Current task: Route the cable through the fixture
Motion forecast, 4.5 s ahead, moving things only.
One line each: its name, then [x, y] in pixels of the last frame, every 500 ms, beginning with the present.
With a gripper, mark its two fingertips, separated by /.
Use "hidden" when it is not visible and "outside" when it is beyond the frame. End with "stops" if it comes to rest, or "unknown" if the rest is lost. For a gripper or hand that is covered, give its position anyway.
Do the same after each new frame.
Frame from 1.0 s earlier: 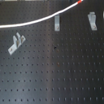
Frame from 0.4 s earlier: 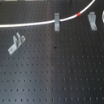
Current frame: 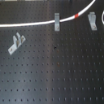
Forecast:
white cable with red tape: [51, 22] [53, 21] [53, 21] [52, 21] [53, 22] [55, 21] [54, 20] [54, 20] [54, 21] [54, 22]
robot gripper: outside outside [92, 5]/[91, 2] [90, 6]/[90, 3] [87, 8]/[86, 5] [82, 11]/[82, 8] [79, 13]/[79, 10] [78, 14]/[78, 11] [76, 15]/[76, 12] [75, 16]/[75, 13]

